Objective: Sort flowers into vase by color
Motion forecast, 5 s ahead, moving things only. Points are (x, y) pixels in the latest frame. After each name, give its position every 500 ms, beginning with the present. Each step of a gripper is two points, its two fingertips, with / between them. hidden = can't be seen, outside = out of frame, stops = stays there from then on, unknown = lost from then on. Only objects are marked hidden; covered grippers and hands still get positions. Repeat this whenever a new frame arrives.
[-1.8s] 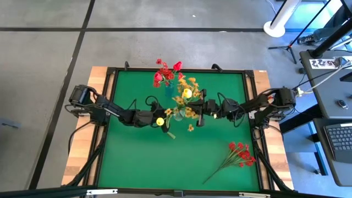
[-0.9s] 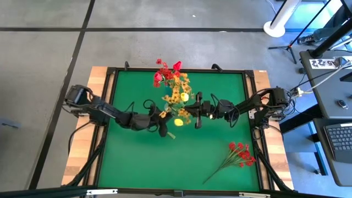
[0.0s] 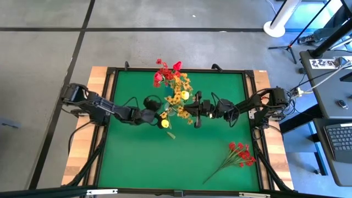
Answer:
clear vase with yellow flowers: (175, 104) (173, 104) (174, 103) (175, 105) (177, 110) (177, 115) (177, 117) stops
robot's left gripper: (164, 104)/(169, 111) (167, 103)/(171, 110) (171, 101)/(176, 108) (173, 106)/(175, 109) (175, 117)/(175, 118) (174, 123)/(174, 124) (173, 124)/(173, 124) (169, 125)/(169, 125) (168, 125)/(168, 125) (168, 127)/(168, 127) (166, 132)/(166, 133)
robot's right gripper: (181, 107)/(181, 107) (179, 107)/(179, 107) (179, 107)/(179, 107) (179, 108)/(179, 108) (179, 110)/(179, 110) (178, 117)/(178, 117) (178, 121)/(178, 121) (179, 126)/(179, 124) (184, 127)/(182, 120) (194, 123)/(193, 115) (219, 134)/(218, 128)

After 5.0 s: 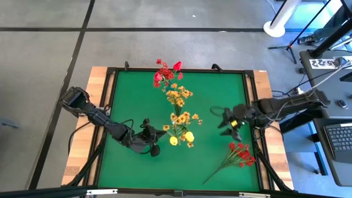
red flower bunch: (233, 160) (233, 160) (233, 158) (232, 151) (231, 146) (223, 112) (214, 96) (207, 89) (204, 88) stops
robot's left gripper: (166, 132)/(166, 133) (164, 155)/(164, 155) (163, 156)/(163, 156) (169, 164)/(169, 164) (168, 156)/(168, 156) (179, 114)/(179, 114) (185, 92)/(185, 94) (187, 90)/(188, 94) (185, 97)/(186, 101) (184, 91)/(185, 95) (185, 94)/(186, 98)
robot's right gripper: (219, 134)/(218, 128) (230, 162)/(227, 154) (231, 164)/(229, 157) (230, 150)/(230, 150) (228, 154)/(228, 154) (219, 118)/(219, 118) (212, 93)/(212, 93) (203, 92)/(203, 92) (200, 92)/(200, 92) stops

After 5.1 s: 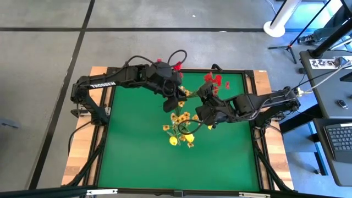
red flower bunch: (203, 89) (203, 88) (203, 87) (202, 83) (194, 70) (176, 69) (144, 74) (139, 70) (147, 64) (165, 58) (171, 55)
robot's left gripper: (185, 97)/(186, 101) (183, 95)/(184, 99) (183, 97)/(183, 98) (182, 94)/(182, 94) (171, 80)/(171, 80) (160, 84)/(160, 84) (142, 90)/(142, 90) (143, 85)/(143, 86) (145, 82)/(145, 82) (163, 77)/(163, 77) (165, 73)/(165, 73)
robot's right gripper: (199, 92)/(199, 92) (199, 92)/(199, 92) (198, 92)/(198, 92) (201, 95)/(201, 89) (218, 101)/(223, 88) (222, 109)/(225, 96) (218, 112)/(220, 101) (208, 98)/(210, 89) (202, 90)/(202, 82) (193, 84)/(190, 74) (181, 86)/(178, 76)

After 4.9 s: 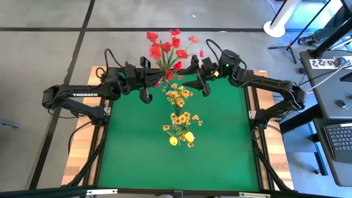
red flower bunch: (170, 55) (173, 57) (176, 59) (181, 61) (184, 59) (191, 50) (198, 41) (194, 42) (193, 44) stops
robot's left gripper: (164, 73)/(164, 73) (172, 77)/(172, 77) (172, 78)/(172, 78) (174, 80)/(174, 80) (175, 80)/(175, 80) (163, 74)/(163, 81) (150, 79)/(153, 84) (154, 87)/(157, 90) (165, 81)/(170, 87) (166, 81)/(171, 87) (166, 84)/(171, 90)
robot's right gripper: (183, 83)/(179, 74) (178, 87)/(175, 77) (177, 86)/(175, 79) (174, 85)/(173, 81) (174, 84)/(174, 83) (187, 66)/(187, 66) (194, 60)/(194, 60) (191, 64)/(191, 64) (189, 67)/(189, 66) stops

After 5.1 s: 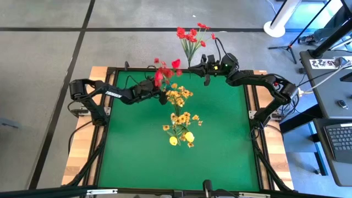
teal vase with red flowers: (168, 79) (169, 78) (169, 77) (169, 78) (170, 80) (161, 82) (149, 84) (146, 92) (150, 106) (155, 119) (157, 127)
red flower bunch: (192, 45) (191, 46) (191, 46) (191, 46) (191, 47) (199, 51) (209, 55) (212, 73) (206, 98) (200, 112) (196, 116)
robot's left gripper: (165, 84)/(170, 90) (164, 84)/(170, 90) (164, 80)/(170, 86) (169, 79)/(175, 85) (170, 83)/(175, 88) (167, 81)/(172, 87) (158, 77)/(163, 84) (162, 98)/(165, 106) (160, 113)/(162, 122) (161, 130)/(162, 139) (161, 135)/(162, 145)
robot's right gripper: (189, 68)/(189, 68) (189, 69)/(189, 69) (189, 70)/(189, 70) (189, 71)/(189, 71) (189, 72)/(189, 72) (195, 68)/(195, 68) (196, 74)/(196, 74) (189, 97)/(189, 97) (186, 109)/(186, 109) (176, 125)/(176, 125) (177, 128)/(177, 128)

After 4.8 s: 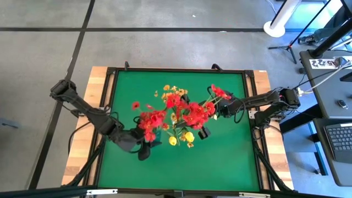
teal vase with red flowers: (155, 124) (159, 130) (161, 134) (160, 134) (159, 132) (160, 130) (161, 129) (161, 127) (158, 125) (151, 123) (144, 121)
red flower bunch: (198, 113) (192, 121) (186, 126) (185, 125) (190, 127) (193, 137) (196, 147) (189, 161) (168, 183) stops
robot's left gripper: (159, 133)/(161, 142) (165, 136)/(167, 146) (170, 140)/(170, 151) (172, 138)/(172, 149) (168, 135)/(168, 146) (169, 132)/(170, 143) (169, 132)/(170, 143) (168, 134)/(169, 145) (167, 133)/(169, 143) (167, 129)/(169, 140) (158, 125)/(160, 135)
robot's right gripper: (176, 125)/(176, 125) (172, 137)/(172, 137) (168, 137)/(168, 137) (167, 138)/(167, 138) (166, 139)/(166, 139) (165, 139)/(165, 139) (164, 138)/(164, 138) (167, 143)/(163, 136) (170, 141)/(165, 131) (177, 132)/(174, 122) (206, 127)/(201, 116)

